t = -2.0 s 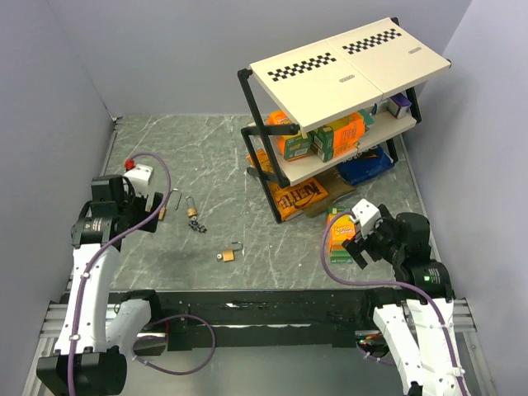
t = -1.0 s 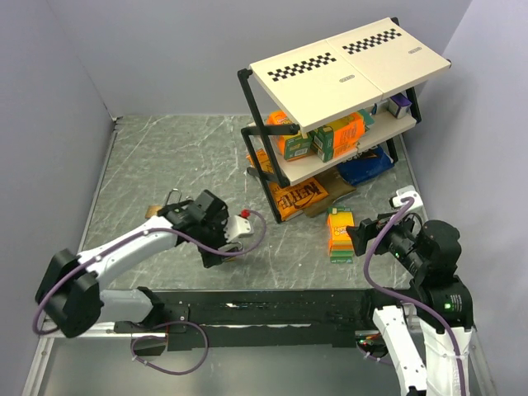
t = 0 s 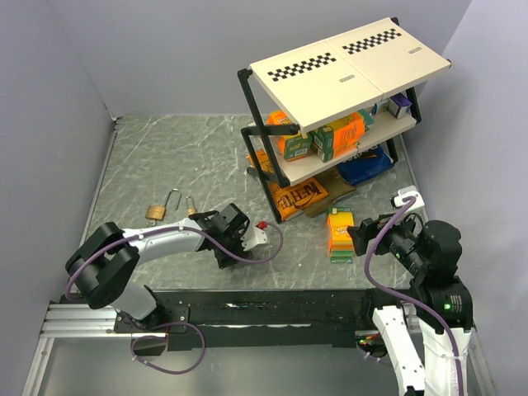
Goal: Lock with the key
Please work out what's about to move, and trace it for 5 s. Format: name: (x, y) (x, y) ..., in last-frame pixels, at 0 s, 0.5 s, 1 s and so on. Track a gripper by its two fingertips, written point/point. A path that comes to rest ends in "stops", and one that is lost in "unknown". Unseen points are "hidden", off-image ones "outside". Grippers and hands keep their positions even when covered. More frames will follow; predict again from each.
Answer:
brass padlock with short shackle: hidden hidden hidden hidden hidden hidden hidden hidden hidden (207, 191) (217, 216)
robot's left gripper: (227, 246)/(231, 263) (224, 249)/(227, 259) (201, 202)/(210, 208) (187, 190)/(195, 189) (178, 181)/(182, 175) (175, 180)/(178, 172) (176, 178)/(179, 170) (175, 174)/(177, 166) (175, 180)/(181, 161) (163, 178)/(181, 173) (178, 206)/(190, 228)
robot's right gripper: (349, 226)/(379, 215) (341, 235)/(367, 219) (327, 241)/(344, 220) (271, 227)/(281, 201) (196, 194)/(217, 170) (168, 193)/(191, 173) (169, 181)/(187, 168) (168, 175)/(179, 167) (176, 168)/(180, 166) (200, 183)/(203, 179) (218, 218)/(219, 213)

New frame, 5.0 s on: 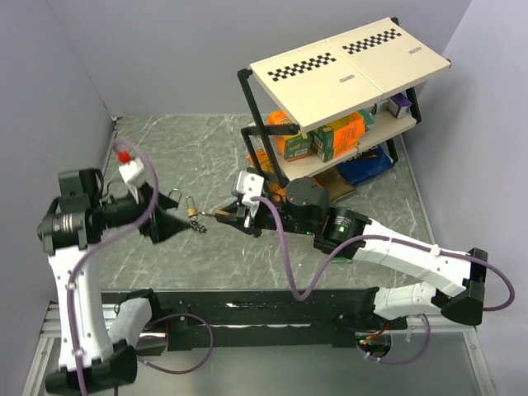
brass padlock with short shackle: (217, 214) (219, 237) (219, 238) (222, 232) (226, 220) (228, 224) (228, 229) (228, 231) (231, 224) (232, 227) (232, 229)
robot's left gripper: (177, 204)/(190, 223) (192, 218)/(196, 245) (209, 232)/(210, 246) (213, 238)/(213, 238) (217, 227)/(217, 227) (218, 229)/(218, 230) (218, 233)/(218, 234) (217, 235)/(217, 235) (213, 231)/(214, 241) (217, 226)/(218, 238) (220, 229)/(221, 235)
robot's right gripper: (217, 216)/(219, 212) (221, 239)/(221, 235) (221, 239)/(221, 235) (221, 236)/(222, 231) (231, 248)/(230, 223) (237, 250)/(240, 214) (234, 248)/(235, 220) (229, 235)/(229, 234) (236, 229)/(236, 225) (236, 233)/(236, 229) (235, 235)/(235, 231)

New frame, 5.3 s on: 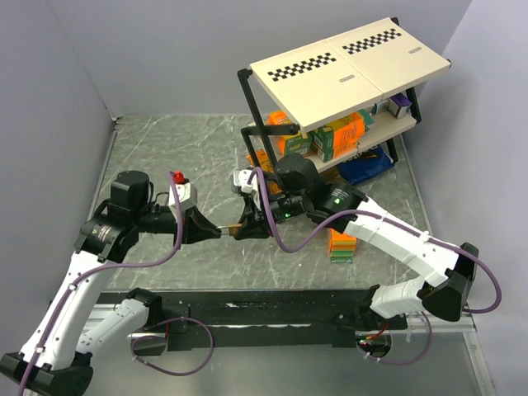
brass padlock with short shackle: (232, 229) (233, 233) (233, 235) (233, 237) (233, 241) (233, 242) (233, 242) (233, 241) (227, 227) (213, 190) (204, 166)
robot's left gripper: (221, 233)/(221, 233) (225, 237)/(225, 237) (230, 237)/(230, 237) (228, 241)/(228, 241) (225, 245)/(225, 245) (225, 244)/(225, 245) (225, 244)/(225, 245) (224, 244)/(224, 245) (223, 233)/(225, 245) (190, 183)/(205, 183) (189, 173)/(197, 160)
robot's right gripper: (234, 236)/(234, 232) (233, 240)/(233, 236) (235, 240)/(235, 237) (237, 243)/(236, 239) (250, 243)/(248, 227) (250, 244)/(248, 229) (245, 247)/(243, 234) (240, 249)/(239, 235) (237, 240)/(237, 240) (221, 187)/(222, 184) (206, 172)/(209, 170)

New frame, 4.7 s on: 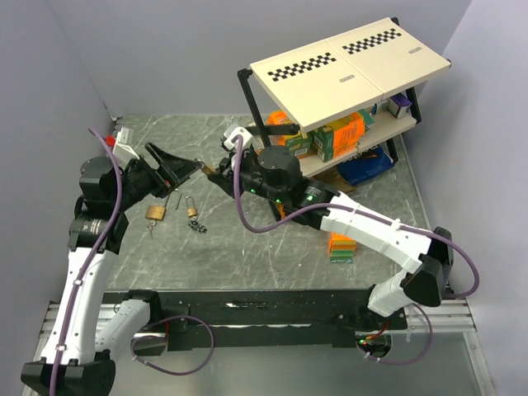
brass padlock with short shackle: (205, 168) (202, 164) (199, 167) (194, 164) (194, 164) (195, 164) (198, 166) (198, 165) (196, 164) (199, 168) (200, 168)
robot's left gripper: (187, 174)/(199, 163) (191, 177)/(198, 164) (193, 171)/(198, 160) (197, 171)/(201, 165) (198, 170)/(201, 164) (200, 170)/(203, 165) (202, 172)/(205, 167) (201, 169)/(205, 164) (200, 169)/(204, 164) (203, 174)/(207, 170) (204, 175)/(208, 170)
robot's right gripper: (210, 174)/(212, 172) (205, 171)/(207, 169) (198, 175)/(201, 172) (196, 173)/(199, 171) (194, 178)/(203, 169) (207, 182)/(213, 174) (207, 180)/(209, 177) (208, 179)/(210, 176) (214, 190)/(222, 177) (208, 189)/(218, 172) (205, 184)/(209, 178)

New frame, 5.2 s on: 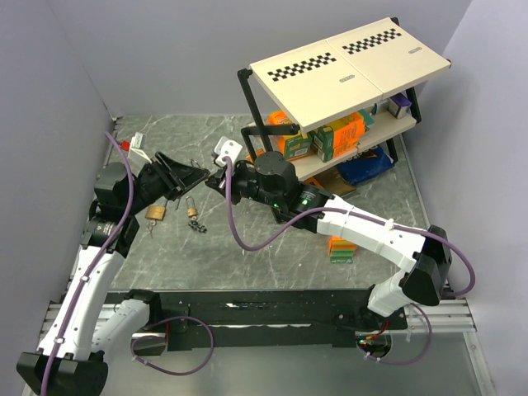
brass padlock with short shackle: (200, 168) (200, 165) (197, 157) (177, 140) hidden (219, 172) stops
small silver key: (208, 179) (207, 177) hidden hidden hidden hidden hidden hidden hidden (208, 173) (211, 169)
robot's left gripper: (203, 175)/(208, 170) (201, 168)/(205, 163) (199, 163)/(204, 158) (178, 144)/(185, 138) (206, 163)/(215, 160) (215, 176)/(224, 175) (209, 171)/(228, 170) (165, 153)/(180, 146) (190, 172)/(194, 172) (207, 172)/(209, 171) (212, 168)/(212, 168)
robot's right gripper: (207, 181)/(208, 179) (208, 177)/(208, 177) (217, 180)/(217, 180) (226, 197)/(226, 197) (232, 203)/(232, 203) (236, 206)/(236, 206) (236, 206)/(236, 206) (228, 200)/(228, 200) (213, 177)/(213, 177) stops

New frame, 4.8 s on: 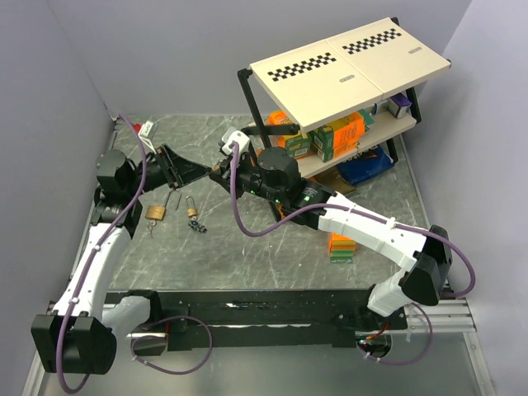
small silver key: (210, 172) (212, 165) (219, 158) hidden (232, 176) hidden hidden hidden hidden hidden hidden
robot's left gripper: (209, 170)/(211, 169) (213, 167)/(213, 167) (219, 154)/(219, 154) (231, 175)/(231, 175) (232, 173)/(232, 173) (231, 166)/(235, 166) (223, 159)/(236, 159) (174, 172)/(190, 165) (181, 206)/(198, 201) (184, 212)/(197, 208) (184, 214)/(196, 211)
robot's right gripper: (211, 174)/(211, 174) (212, 177)/(216, 171) (232, 216)/(241, 182) (246, 226)/(252, 191) (246, 226)/(252, 191) (245, 226)/(252, 191) (244, 226)/(251, 191) (242, 226)/(250, 192) (240, 226)/(250, 195) (236, 222)/(246, 191) (234, 223)/(244, 192)

